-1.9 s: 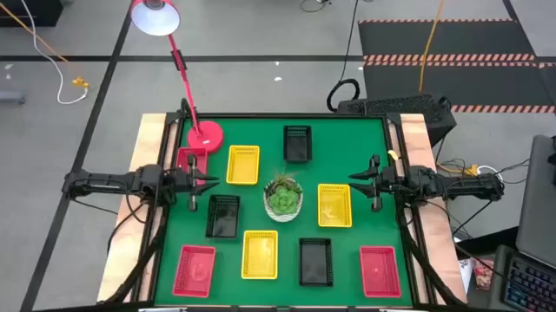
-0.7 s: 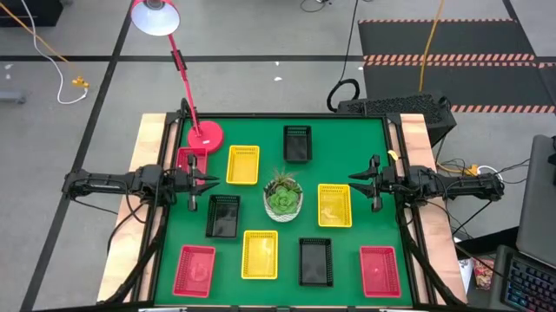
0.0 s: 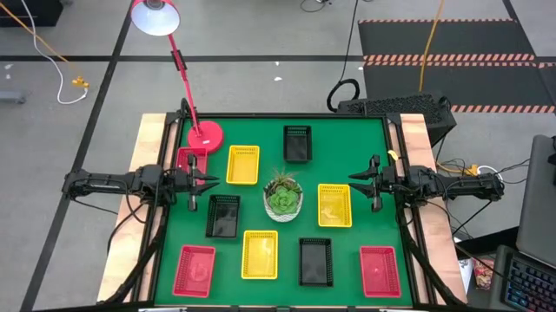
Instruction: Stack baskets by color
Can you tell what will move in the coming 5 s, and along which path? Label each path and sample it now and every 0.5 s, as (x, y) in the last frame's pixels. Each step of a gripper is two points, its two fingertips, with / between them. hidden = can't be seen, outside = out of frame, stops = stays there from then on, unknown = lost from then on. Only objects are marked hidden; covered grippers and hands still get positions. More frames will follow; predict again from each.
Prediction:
robot's left gripper: (219, 180)/(219, 184) (219, 180)/(219, 184) (219, 180)/(219, 184) (218, 179)/(218, 183) (218, 173)/(218, 181) (213, 156)/(220, 169) (202, 156)/(214, 163) (197, 165)/(210, 171) (200, 163)/(209, 168) (203, 164)/(210, 169) (206, 164)/(213, 169)
robot's right gripper: (349, 184)/(349, 177) (349, 184)/(349, 177) (349, 183)/(349, 177) (350, 182)/(350, 176) (352, 175)/(353, 168) stops

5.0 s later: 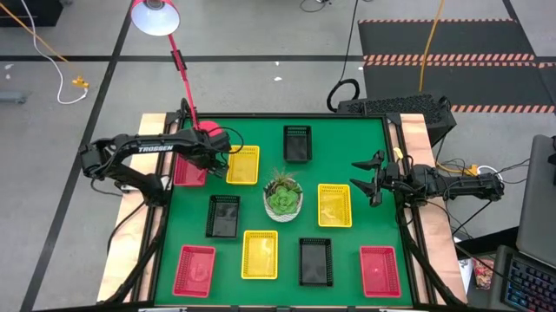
pink plastic basket: (190, 166) (190, 165) (190, 165) (192, 162) (199, 166) (194, 221) (191, 268) (191, 270) (190, 271) stops
robot's left gripper: (206, 164)/(213, 169) (206, 162)/(214, 166) (206, 163)/(207, 163) (203, 166)/(204, 167) (213, 163)/(214, 163) (213, 225)/(214, 225) (211, 268)/(211, 268) (206, 260)/(207, 260) (206, 262)/(213, 264) (201, 265)/(209, 268) (203, 268)/(204, 268)

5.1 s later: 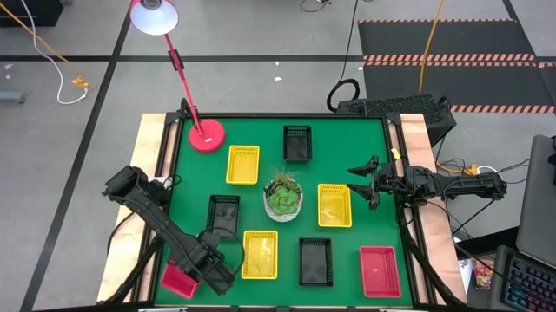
robot's left gripper: (201, 270)/(201, 270) (198, 276)/(198, 276) (196, 270)/(206, 274) (196, 267)/(206, 272) (196, 273)/(196, 273) (198, 276)/(201, 278) (204, 268)/(211, 272) (224, 272)/(230, 276) (202, 261)/(209, 265) (209, 256)/(216, 260) (223, 243)/(228, 250)

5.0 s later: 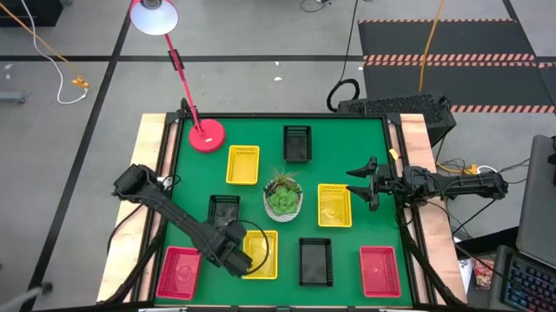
black plastic basket: (223, 217) (223, 217) (223, 216) (226, 218) (226, 218) (226, 217) (225, 216) (224, 216) (225, 210) (239, 204) (261, 220)
robot's left gripper: (223, 243)/(228, 250) (225, 229)/(227, 237) (226, 229)/(227, 236) (226, 222)/(227, 230) (231, 227)/(235, 234) (232, 230)/(235, 237) (231, 231)/(235, 238) (228, 229)/(232, 235) (225, 224)/(225, 224) (240, 221)/(240, 221) (274, 237)/(274, 237)

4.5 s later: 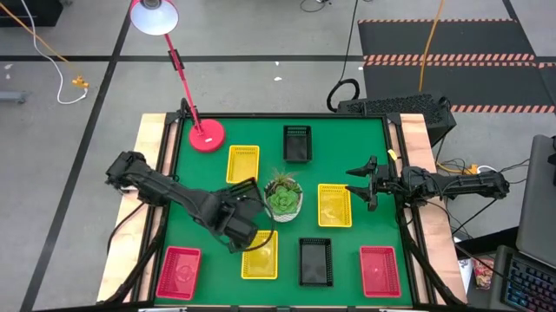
black plastic basket: (239, 204) (261, 220) (283, 237) (305, 253) (307, 255) (308, 258) (311, 262) (316, 260) stops
robot's left gripper: (240, 221)/(240, 221) (274, 237)/(274, 237) (293, 243)/(293, 243) (291, 251)/(291, 251) (295, 250)/(295, 250) (298, 255)/(298, 255) (300, 255)/(298, 255) (305, 253)/(298, 255) (305, 239)/(298, 243) (297, 218)/(293, 227) (271, 222)/(267, 232)
robot's right gripper: (346, 187)/(347, 173) (346, 186)/(347, 173) (351, 172)/(354, 159) (353, 173)/(353, 161) (354, 171)/(354, 159) (353, 169)/(354, 158) (351, 170)/(352, 160) (351, 170)/(352, 160) (350, 172)/(351, 161) (344, 171)/(347, 158) (340, 169)/(343, 155)

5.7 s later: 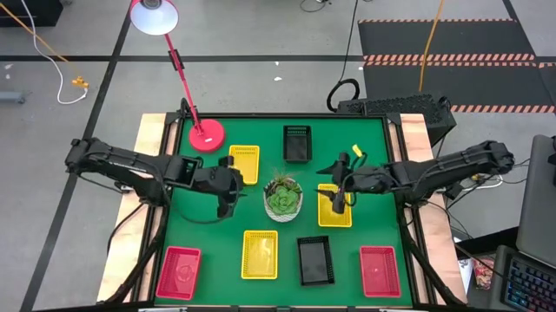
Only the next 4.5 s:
yellow plastic basket: (334, 205) (334, 205) (334, 207) (334, 209) (338, 207) (331, 206) (314, 208) (312, 210) (286, 233) (265, 239)
robot's left gripper: (247, 186)/(247, 195) (247, 174)/(249, 183) (248, 172)/(250, 180) (248, 172)/(250, 181) (247, 173)/(249, 181) (247, 173)/(249, 181) (244, 167)/(247, 175) (244, 167)/(247, 175) (241, 163)/(245, 170) (233, 165)/(237, 172)
robot's right gripper: (314, 189)/(316, 173) (331, 220)/(332, 205) (338, 229)/(339, 214) (338, 233)/(339, 217) (340, 232)/(340, 221) (338, 217)/(338, 217) (320, 231)/(320, 231) (322, 234)/(322, 234) (298, 260)/(298, 260) (266, 265)/(266, 265)

